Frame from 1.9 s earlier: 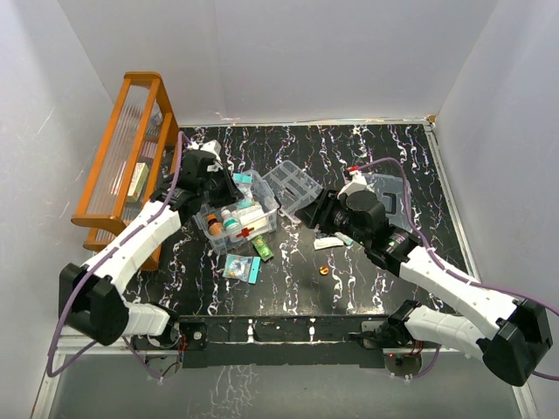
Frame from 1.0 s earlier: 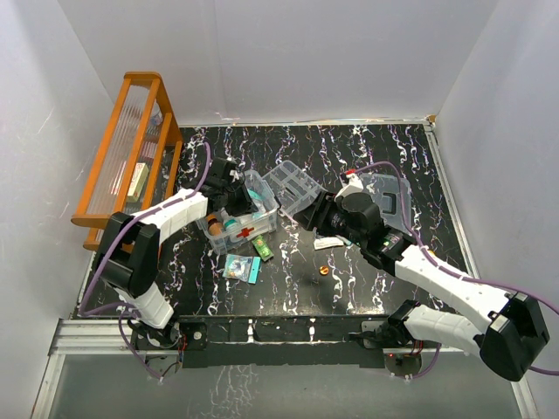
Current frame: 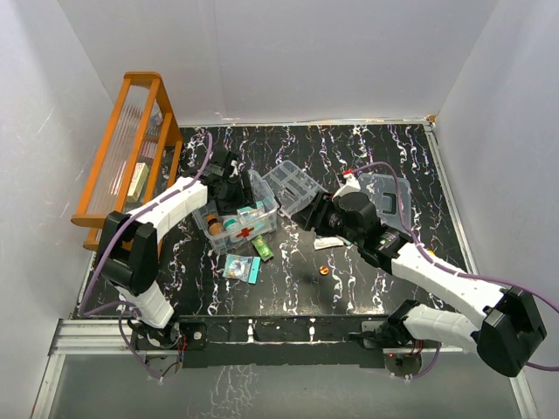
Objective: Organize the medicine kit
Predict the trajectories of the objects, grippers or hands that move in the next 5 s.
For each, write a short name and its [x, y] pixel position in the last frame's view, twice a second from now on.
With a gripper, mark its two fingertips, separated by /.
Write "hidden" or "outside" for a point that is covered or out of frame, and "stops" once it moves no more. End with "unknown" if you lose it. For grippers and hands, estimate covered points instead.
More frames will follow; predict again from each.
clear packet with teal header: [241, 268] [241, 268] [241, 268] [241, 268] [241, 268] [240, 265] [247, 258] [266, 258] [295, 235] [303, 227] [296, 233]
robot's left gripper: [236, 212]/[254, 207] [223, 173]/[247, 175] [206, 165]/[234, 171] [202, 177]/[229, 183] [198, 172]/[227, 179] [197, 167]/[227, 175] [206, 169]/[234, 180] [225, 191]/[248, 202] [242, 216]/[260, 230] [261, 215]/[273, 230] [279, 218]/[284, 238]
robot's right gripper: [293, 216]/[305, 218] [287, 228]/[300, 231] [267, 257]/[280, 259] [259, 269]/[270, 272] [250, 267]/[257, 269] [252, 262]/[254, 262] [253, 252]/[254, 252] [268, 250]/[269, 251] [296, 225]/[298, 225] [298, 222]/[300, 222] [292, 229]/[293, 228]

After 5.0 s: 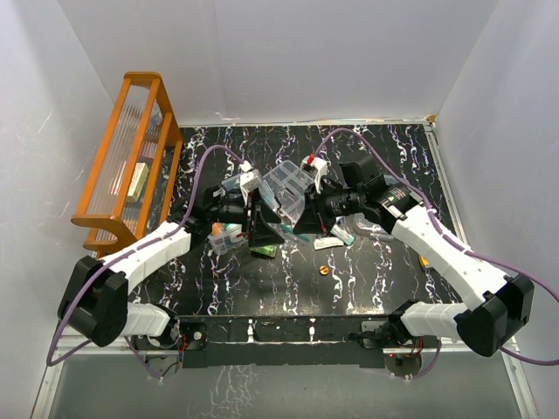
clear packet with teal header: [295, 233] [294, 240] [294, 239] [290, 231] [260, 194] [240, 180] [245, 191] [250, 197] [252, 204] stops
robot's left gripper: [280, 220]/[284, 240] [288, 236]/[287, 248] [289, 241]/[289, 245] [286, 237]/[286, 239] [258, 188]/[262, 189] [231, 193]/[235, 192] [243, 202]/[246, 201] [250, 209]/[253, 208] [251, 214]/[257, 212] [240, 218]/[253, 215] [240, 213]/[255, 210]
robot's right gripper: [292, 230]/[293, 229] [292, 232]/[292, 231] [289, 229]/[290, 227] [289, 218]/[299, 209] [316, 185]/[335, 178] [315, 186]/[334, 182] [313, 187]/[331, 185] [310, 187]/[326, 186] stops

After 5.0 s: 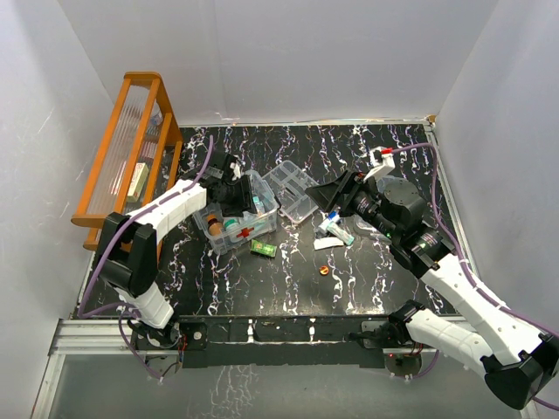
robot's left gripper: [242, 215]/[255, 211] [240, 216]/[252, 214] [246, 219]/[254, 218] [239, 214]/[253, 212] [226, 192]/[244, 193] [215, 200]/[236, 205] [199, 194]/[223, 196] [190, 194]/[216, 194] stops
robot's right gripper: [307, 188]/[323, 189] [308, 194]/[324, 197] [317, 195]/[334, 202] [332, 218]/[354, 221] [328, 224]/[349, 230] [317, 227]/[335, 233] [285, 238]/[303, 232] [276, 253]/[291, 242] [307, 216]/[325, 216] [326, 218]/[345, 224] [326, 215]/[343, 222]

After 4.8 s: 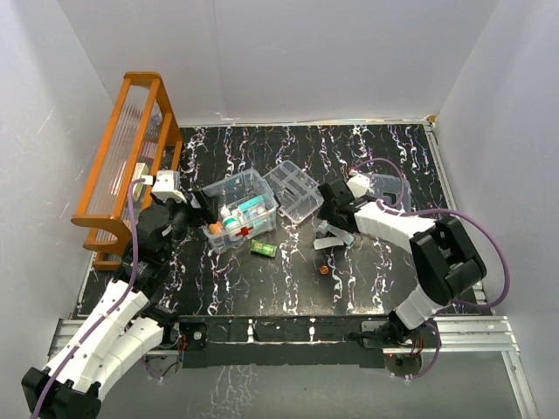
robot's left gripper: [191, 194]/[217, 194] [193, 195]/[219, 195] [197, 190]/[227, 188] [197, 184]/[227, 181] [196, 184]/[226, 182] [195, 184]/[226, 182] [201, 191]/[230, 189] [232, 218]/[255, 212] [258, 236]/[272, 228] [265, 243]/[271, 240] [266, 248]/[272, 243]
robot's right gripper: [326, 215]/[343, 223] [326, 216]/[344, 223] [299, 220]/[318, 219] [270, 252]/[287, 237] [258, 258]/[271, 240] [259, 252]/[264, 245] [271, 250]/[277, 245] [275, 238]/[283, 235] [266, 240]/[272, 234] [269, 251]/[273, 243] [268, 254]/[272, 246]

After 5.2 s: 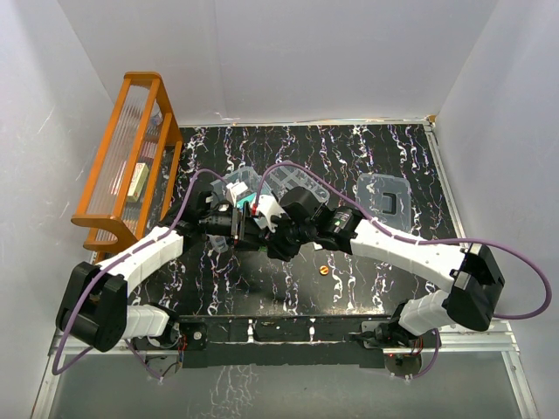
small green carton: [265, 247] [263, 243] [265, 236] [263, 237] [260, 238] [257, 237] [253, 233] [253, 203] [238, 181] [239, 186] [242, 192]
robot's left gripper: [265, 249]/[272, 244] [257, 244]/[266, 238] [257, 247]/[266, 237] [258, 241]/[263, 234] [260, 240]/[263, 232] [262, 237]/[263, 234] [259, 230]/[260, 227] [250, 204]/[251, 200] [231, 182]/[235, 178] [234, 191]/[238, 188] [239, 189]/[244, 186]
robot's right gripper: [268, 254]/[272, 246] [266, 250]/[269, 242] [263, 239]/[267, 231] [262, 241]/[265, 233] [258, 241]/[261, 233] [254, 240]/[258, 230] [255, 245]/[270, 219] [276, 202]/[302, 190] [274, 217]/[299, 205] stops

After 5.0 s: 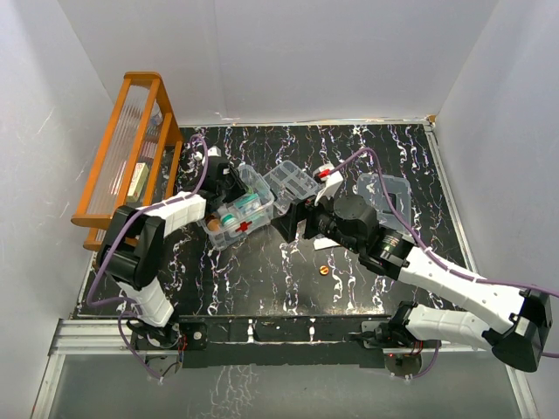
blue and white bandage roll: hidden hidden hidden hidden [330, 221] [330, 221] [330, 221] [329, 220] [325, 215] [323, 198] [317, 201]
robot's left gripper: [239, 190]/[245, 187] [234, 193]/[246, 187] [223, 198]/[236, 191] [222, 186]/[240, 180] [242, 187]/[263, 195] [256, 193]/[275, 204] [256, 194]/[276, 204] [256, 195]/[276, 204] [258, 195]/[278, 202] [248, 186]/[271, 191] [243, 185]/[267, 188]
robot's right gripper: [272, 219]/[295, 208] [269, 220]/[293, 210] [269, 221]/[292, 210] [295, 211]/[323, 210] [323, 217]/[349, 222] [327, 217]/[346, 223] [326, 212]/[341, 219] [329, 213]/[338, 218] [328, 203]/[335, 207] [323, 179]/[330, 180] [315, 187]/[321, 188]

